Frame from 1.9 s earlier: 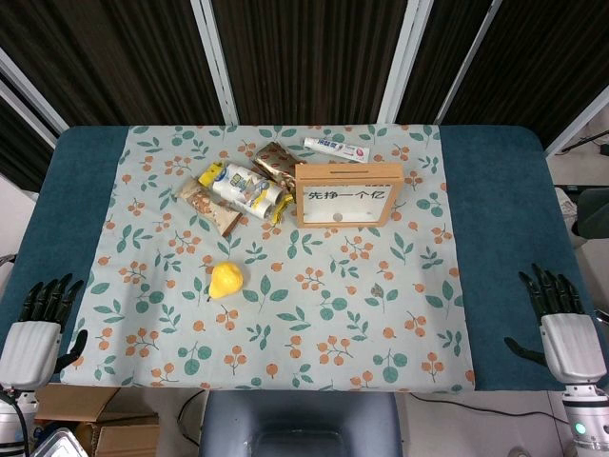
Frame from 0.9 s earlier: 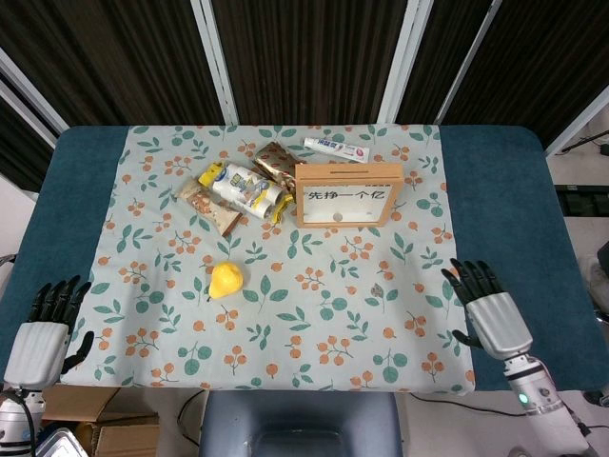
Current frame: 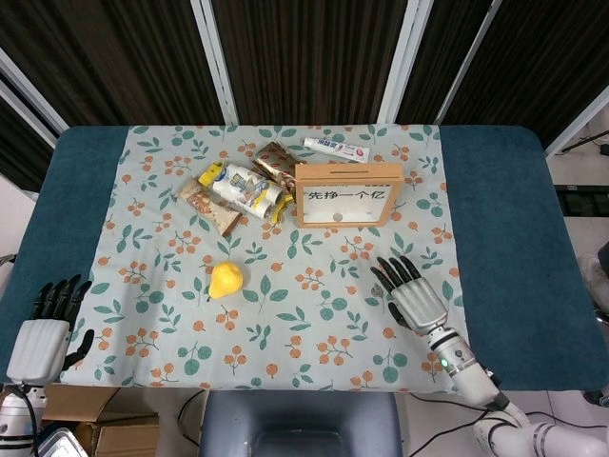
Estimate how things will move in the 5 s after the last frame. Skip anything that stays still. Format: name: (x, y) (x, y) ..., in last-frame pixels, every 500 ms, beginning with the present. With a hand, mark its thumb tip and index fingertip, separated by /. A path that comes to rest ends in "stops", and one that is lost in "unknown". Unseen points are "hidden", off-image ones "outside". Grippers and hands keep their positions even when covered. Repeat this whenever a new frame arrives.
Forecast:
right robot hand: (390, 305)/(372, 268) (383, 305)/(369, 281) (384, 305)/(372, 282) (383, 307)/(372, 283) (382, 306)/(373, 287) (381, 305)/(374, 288) (381, 304)/(374, 288) (381, 302)/(375, 288) stops

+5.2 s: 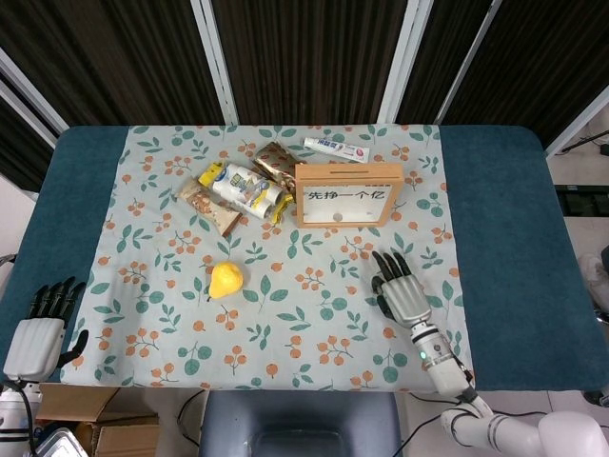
right robot hand: (379, 297)/(375, 289) (379, 295)/(376, 289) (378, 295)/(375, 289) (379, 295)/(375, 288) (379, 297)/(373, 284) (379, 298)/(372, 278) (379, 295)/(374, 281) (377, 294)/(376, 287) (377, 293)/(376, 288) (376, 291)/(376, 286) (376, 282)/(377, 278)

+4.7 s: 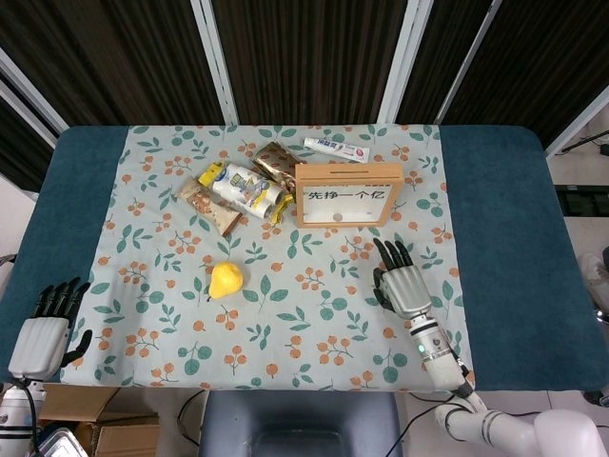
small silver coin: (379, 288) (378, 275) (372, 231) (362, 197) (351, 182) (351, 173) (350, 169) (349, 169) (348, 170) stops
left robot hand: (88, 330)/(88, 284) (90, 331)/(89, 284) (88, 329)/(86, 281) (85, 328)/(82, 280) (81, 328)/(79, 279) stops
right robot hand: (376, 290)/(377, 286) (376, 277)/(378, 272) (371, 233)/(372, 228) (360, 199)/(362, 195) (349, 184)/(351, 179) (350, 175)/(352, 170) (349, 171)/(351, 166) (348, 171)/(349, 166) (347, 172)/(348, 167) stops

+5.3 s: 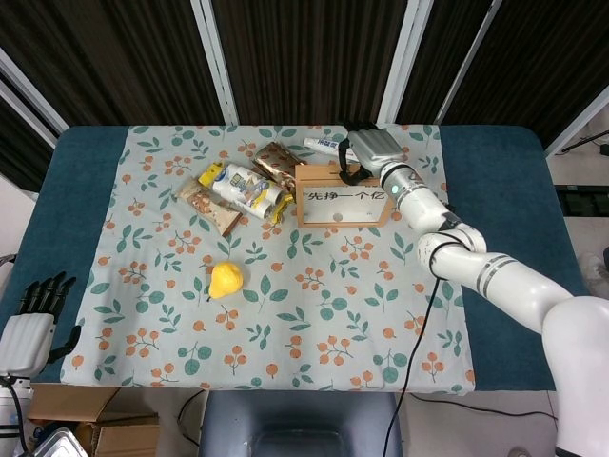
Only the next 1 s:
small silver coin: (344, 172) (323, 217) (323, 217)
right robot hand: (342, 173)/(344, 169) (340, 172)/(329, 125) (419, 180)/(420, 116)

